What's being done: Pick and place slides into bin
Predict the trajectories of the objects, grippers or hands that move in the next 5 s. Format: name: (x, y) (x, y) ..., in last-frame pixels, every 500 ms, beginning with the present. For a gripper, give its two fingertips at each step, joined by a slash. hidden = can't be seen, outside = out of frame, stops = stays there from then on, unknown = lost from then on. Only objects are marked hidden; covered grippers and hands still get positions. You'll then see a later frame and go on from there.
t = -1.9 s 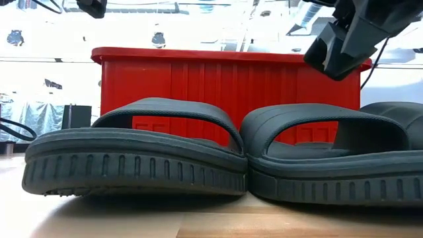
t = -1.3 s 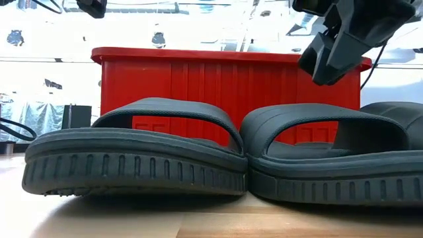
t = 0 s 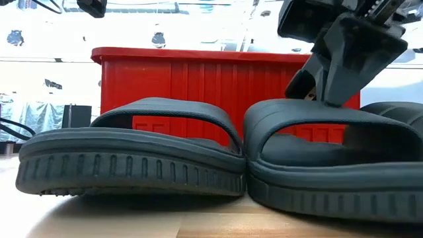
black slide sandal with ribbed sole: (344, 161) (344, 159) (329, 101) (314, 43) (296, 6) (298, 0) (305, 0) (312, 0) (319, 0) (318, 0) (315, 0)
robot's right gripper: (322, 110)/(320, 112) (320, 107)/(319, 107) (316, 52)/(316, 52) outside outside outside outside outside outside outside outside

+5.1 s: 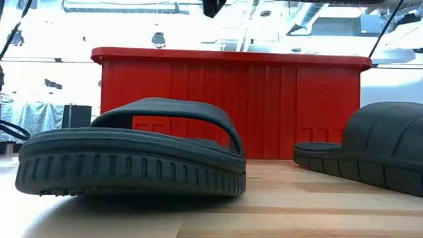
black slide sandal with ribbed sole: (314, 0) (308, 0) (281, 0) (239, 0) (205, 12) (182, 25) (172, 39) hidden hidden hidden hidden
robot's left gripper: outside outside outside outside outside (182, 4)/(182, 4) (178, 13)/(178, 13) (181, 49)/(181, 49) (178, 66)/(178, 66) stops

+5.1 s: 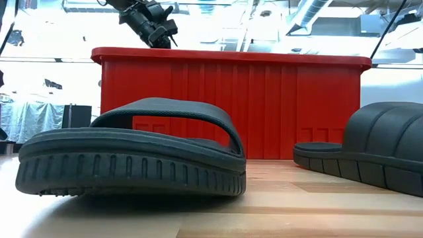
robot's left gripper: (179, 64)/(179, 64) (179, 65)/(179, 65) (178, 75)/(178, 75) (178, 76)/(178, 76) (175, 79)/(175, 79) (170, 82)/(170, 82) (168, 96)/(168, 96) (167, 98)/(167, 98) stops

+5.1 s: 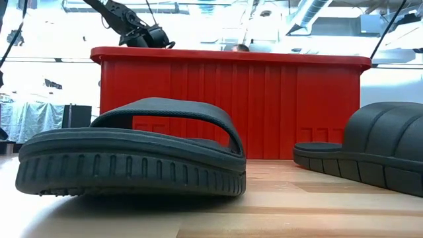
robot's left gripper: (166, 98)/(167, 99) (178, 45)/(181, 43) outside outside (140, 4)/outside (123, 1)/outside (123, 19)/(119, 10) (120, 15)/(114, 6) (118, 12)/(112, 1) (115, 5)/outside outside
robot's right gripper: outside outside outside outside outside outside (324, 9)/(330, 15) (284, 35)/(293, 40) (321, 44)/(325, 40) outside outside

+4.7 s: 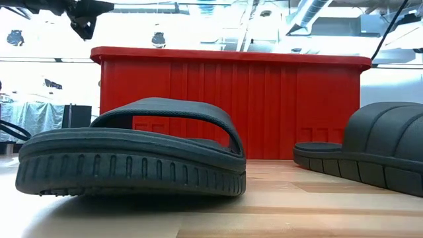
black slide sandal with padded strap: (387, 149) (387, 149) (387, 149) (387, 149) (387, 149) (388, 142) (389, 136) (382, 122) (366, 68) (323, 22) (260, 0)
robot's left gripper: (115, 5)/outside outside outside (72, 9)/outside (72, 9)/outside (72, 9)/outside (69, 12)/outside (64, 18)/outside (63, 28)/(45, 5) stops

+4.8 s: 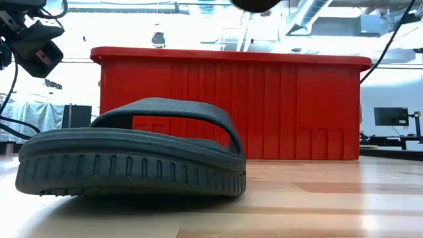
black slide sandal with padded strap: (271, 0) (245, 0) (243, 36) hidden hidden hidden hidden hidden hidden hidden hidden
robot's left gripper: (63, 29)/(45, 5) (63, 25)/(45, 2) (64, 18)/outside outside stops
robot's right gripper: outside outside (258, 10)/(258, 10) (247, 60)/(247, 60) (243, 73)/(243, 73) (243, 79)/(243, 79) (241, 78)/(241, 78) (241, 78)/(241, 78) (238, 92)/(238, 92) (242, 109)/(242, 109) (243, 109)/(243, 109)

